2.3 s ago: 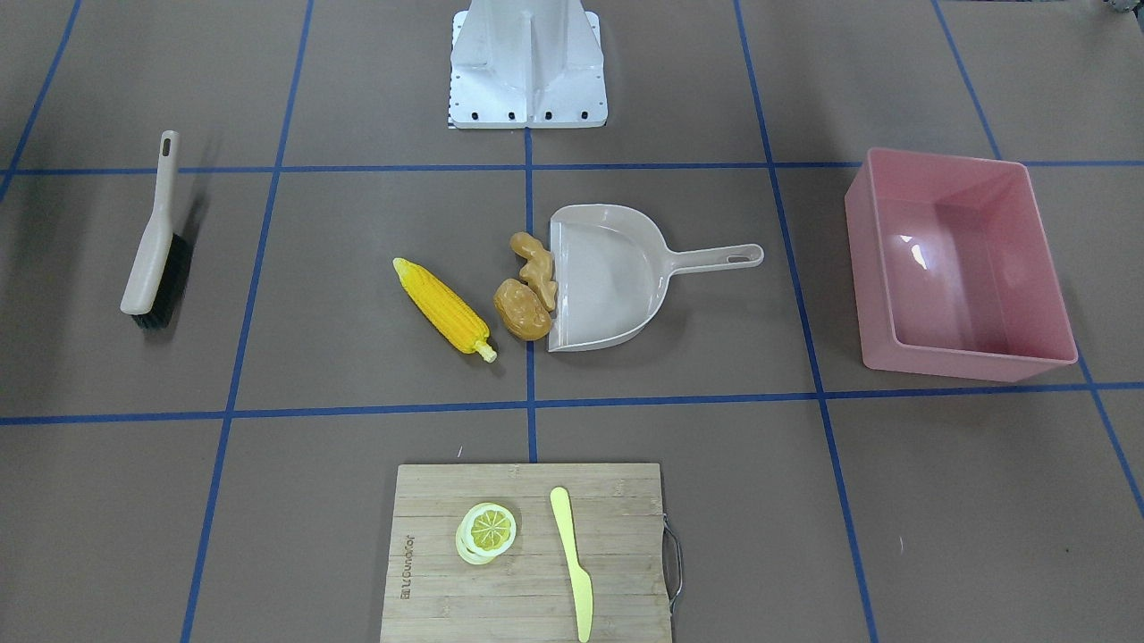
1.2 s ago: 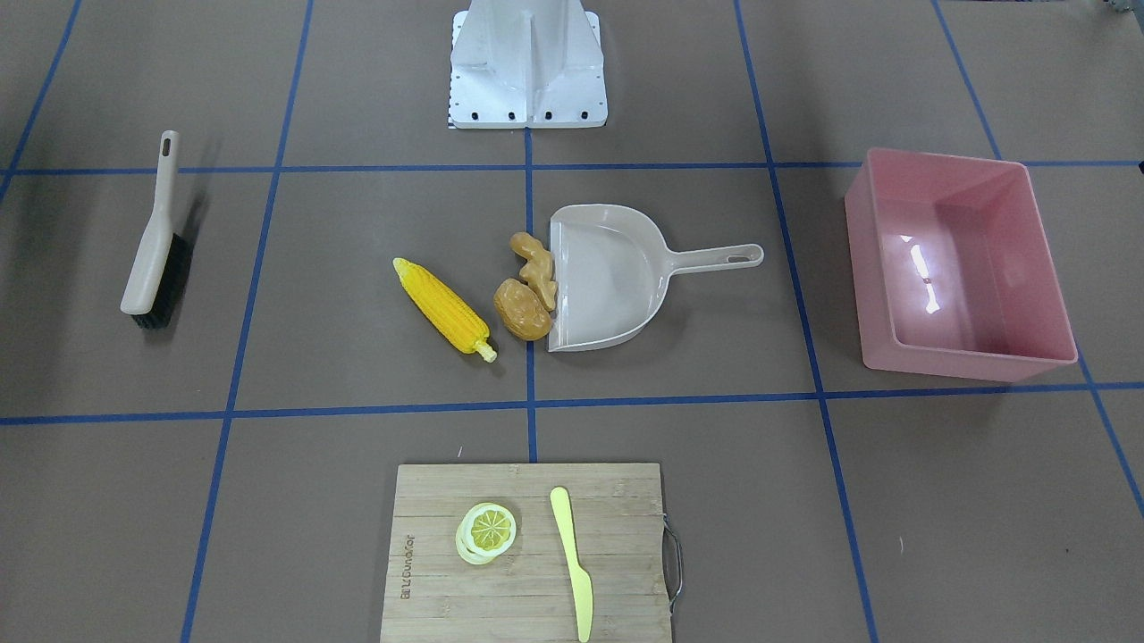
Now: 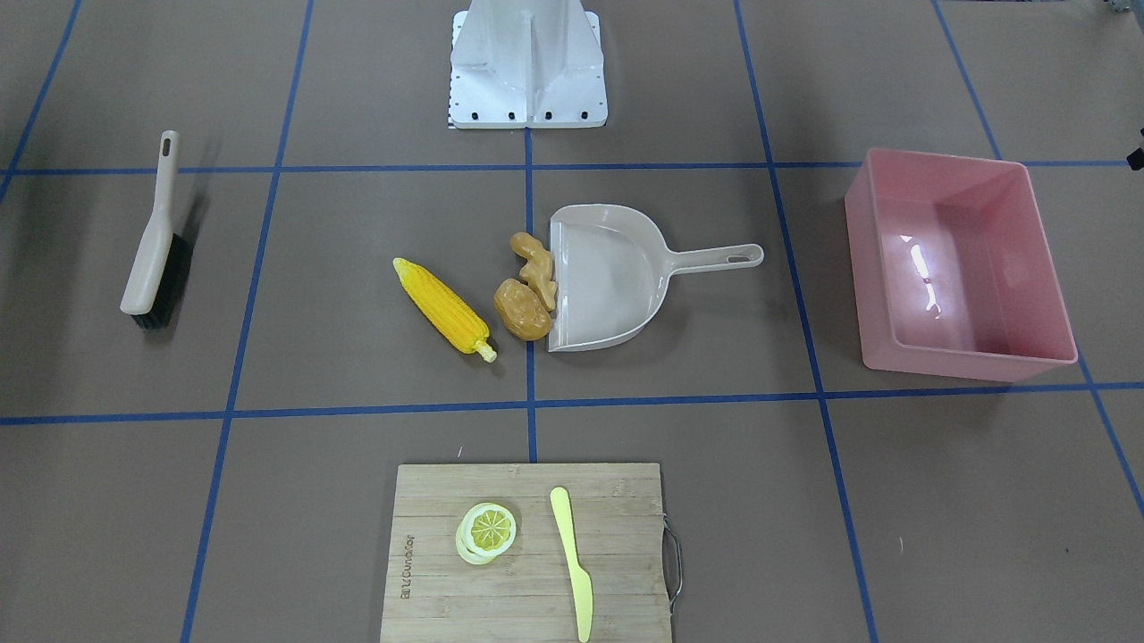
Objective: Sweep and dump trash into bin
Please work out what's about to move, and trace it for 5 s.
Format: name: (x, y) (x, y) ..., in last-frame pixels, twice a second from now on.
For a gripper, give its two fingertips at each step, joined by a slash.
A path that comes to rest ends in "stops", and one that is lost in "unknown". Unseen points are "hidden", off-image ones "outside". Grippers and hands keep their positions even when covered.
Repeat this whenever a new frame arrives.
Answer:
robot's right gripper: outside outside outside outside (52, 207)/outside (154, 198)/(92, 201) (183, 188)/(123, 190) (200, 180)/(142, 179) (206, 177)/(153, 176) (190, 177)/(164, 176) (186, 171)/(170, 171)

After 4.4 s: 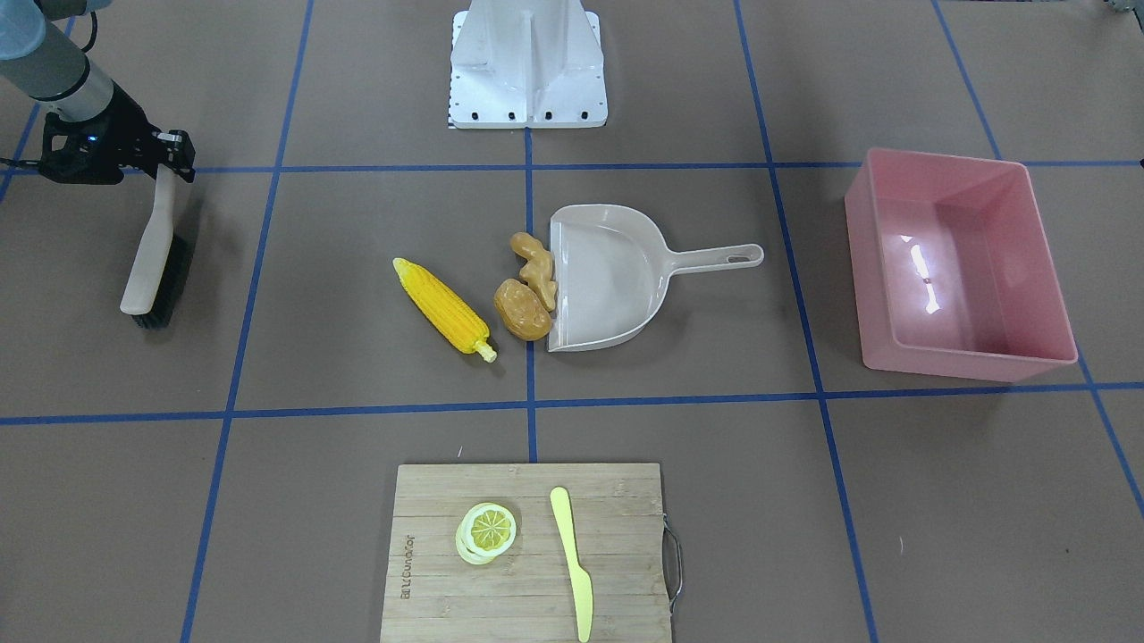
white brush with black bristles: (155, 250) (139, 249) (123, 247) (114, 252) (118, 265) (192, 275) (271, 284) (334, 292) (386, 299) (440, 302) (499, 294)
yellow corn cob: (443, 307) (443, 307) (443, 307) (443, 307) (443, 307) (443, 307) (443, 307) (446, 307) (449, 306) (468, 305) (526, 302)
brown potato: (522, 309) (522, 309) (522, 309) (522, 309) (522, 309) (522, 309) (522, 309) (522, 309) (522, 309) (532, 307) (569, 300)
tan ginger root: (536, 268) (536, 268) (536, 268) (536, 268) (536, 268) (536, 268) (536, 268) (536, 268) (536, 268) (541, 263) (560, 248)
robot's left gripper: outside/(1139, 169) outside/(1141, 172) outside/(1141, 168) (1106, 230)/(1033, 205) (946, 260)/(884, 213) (821, 280)/(775, 228) (790, 282)/(766, 228) (776, 292)/(759, 237) (755, 287)/(742, 231) (739, 288)/(728, 232) (733, 287)/(724, 234)
robot's right gripper: (196, 177)/(162, 176) (186, 174)/(169, 174) (179, 162)/(162, 163) (130, 159)/(110, 161) (123, 176)/(100, 178) (191, 203)/(167, 204) (287, 210)/(266, 209) (340, 192)/(321, 192) (385, 206)/(367, 207) (438, 233)/(421, 234) (500, 230)/(484, 231)

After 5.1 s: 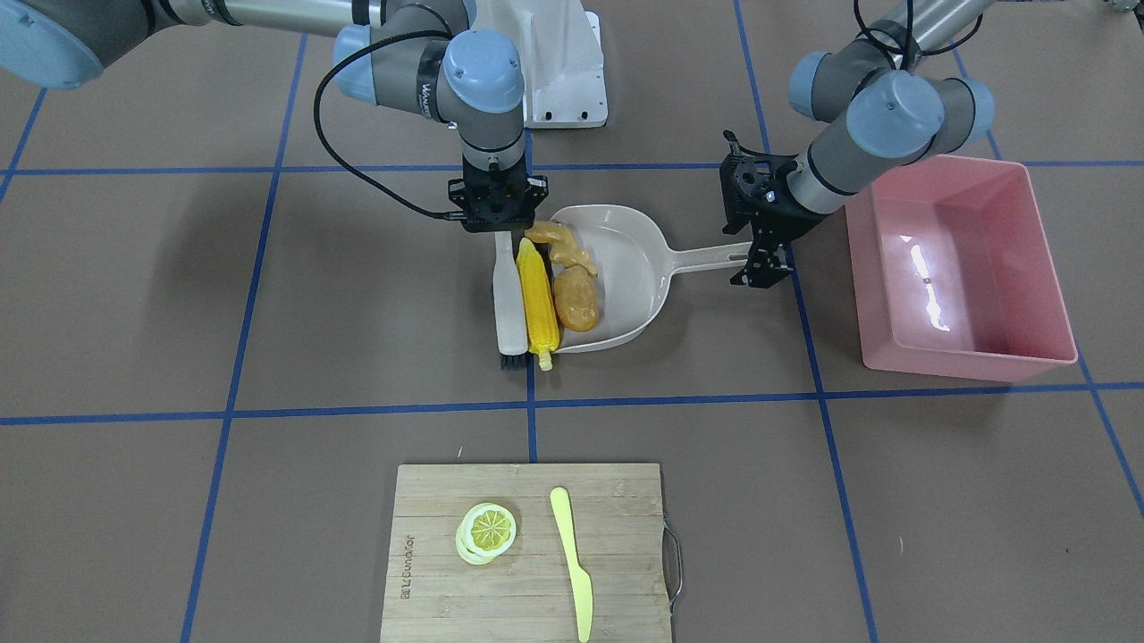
white brush with black bristles: (509, 293) (541, 270) (573, 247) (566, 249) (519, 235) (457, 220) (331, 247) (205, 275) (160, 292) (145, 305) (159, 297)
white dustpan: (620, 275) (621, 275) (622, 275) (619, 275) (614, 273) (611, 270) (673, 284) (734, 297) (856, 272) (999, 234) (1018, 209)
yellow corn cob: (536, 302) (570, 296) (603, 290) (600, 289) (593, 286) (590, 283) (655, 296) (719, 309) (846, 289) (996, 256) (1013, 234)
brown potato: (576, 298) (608, 293) (641, 288) (637, 289) (632, 286) (631, 283) (697, 288) (763, 293) (879, 261) (1014, 215) (1033, 192)
tan ginger root: (563, 245) (589, 238) (614, 231) (612, 232) (606, 229) (603, 225) (653, 232) (702, 238) (810, 218) (940, 190) (960, 171)
robot's left gripper: (731, 287)/(723, 236) (723, 280)/(719, 250) (720, 276)/(717, 255) (717, 276)/(714, 256) (717, 277)/(714, 257) (706, 273)/(704, 253) (703, 270)/(699, 249) (820, 272)/(808, 251) (1011, 212)/(989, 193) (1069, 154)/(1048, 138) (1082, 120)/(1061, 106)
robot's right gripper: (510, 224)/(493, 225) (553, 199)/(537, 201) (586, 178)/(570, 180) (586, 168)/(570, 169) (549, 169)/(532, 171) (476, 139)/(459, 140) (348, 145)/(329, 147) (213, 185)/(192, 187) (163, 225)/(143, 226) (179, 219)/(161, 219) (200, 205)/(182, 205)

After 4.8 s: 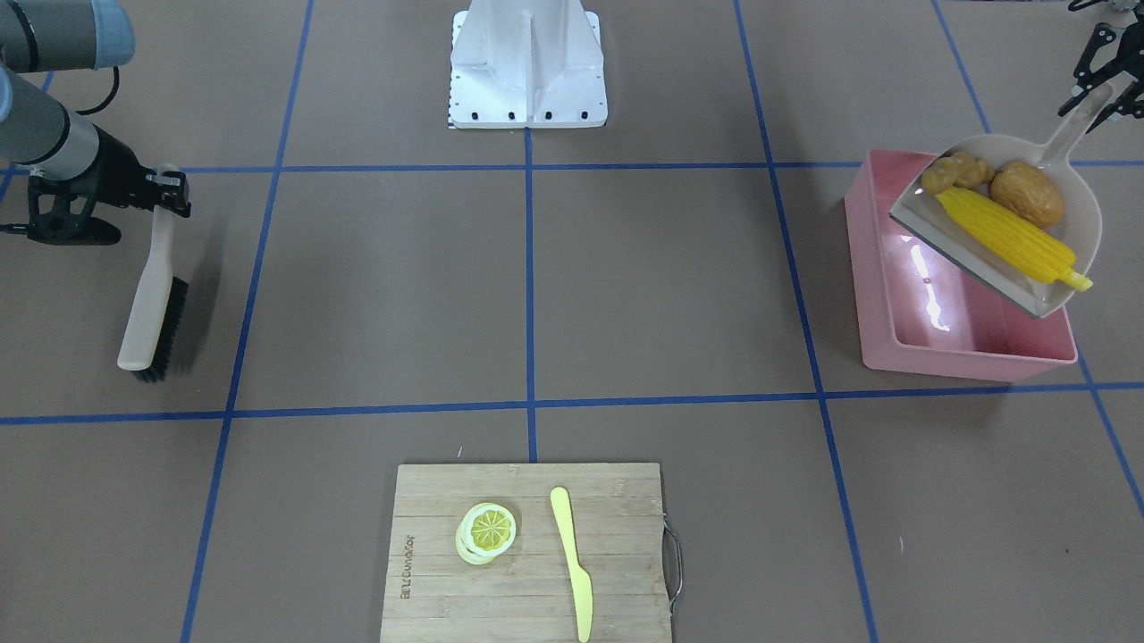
white brush with black bristles: (154, 300) (167, 293) (180, 286) (185, 281) stops
white dustpan: (1012, 214) (1028, 200) (1044, 187) (1059, 179) (1073, 175) (1041, 172) (1004, 168) (928, 184) (765, 241) (645, 272) (612, 276)
yellow corn cob: (1010, 236) (1018, 230) (1027, 225) (990, 249) (930, 287) (919, 287) (911, 284) stops
brown potato: (1028, 195) (1040, 187) (1052, 179) (1047, 193) (1034, 218) (1004, 250) (973, 282) (951, 304) stops
tan ginger root: (956, 173) (965, 167) (973, 161) (954, 187) (921, 229) (908, 237) (896, 241) stops
robot's left gripper: (1075, 131)/(1055, 117) (1089, 111)/(1067, 98) (1120, 92)/(1097, 79) outside/(1122, 66) outside outside outside (1059, 154)/(1045, 133) (869, 243)/(862, 222) (743, 276)/(739, 256) (693, 285)/(691, 263)
robot's right gripper: (189, 211)/(172, 211) (210, 198)/(193, 199) (212, 197)/(195, 198) (218, 199)/(187, 200) (227, 199)/(167, 201) (160, 238)/(89, 239) outside outside outside outside outside

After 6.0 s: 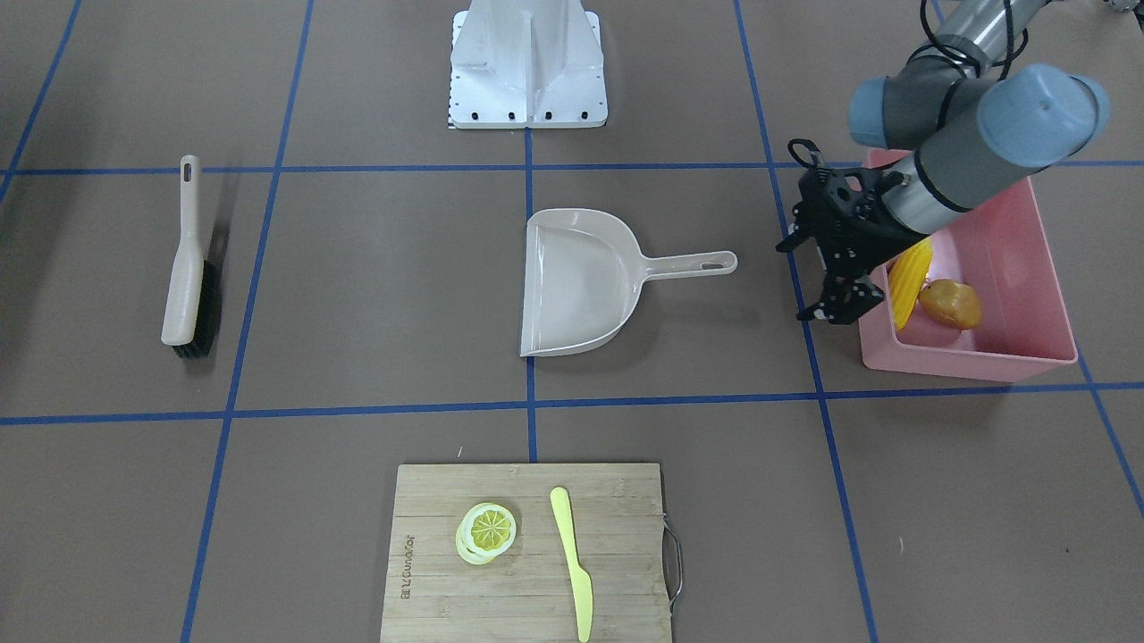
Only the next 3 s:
robot's left gripper: (795, 320)/(776, 257) (1022, 336)/(961, 287) outside outside outside outside outside

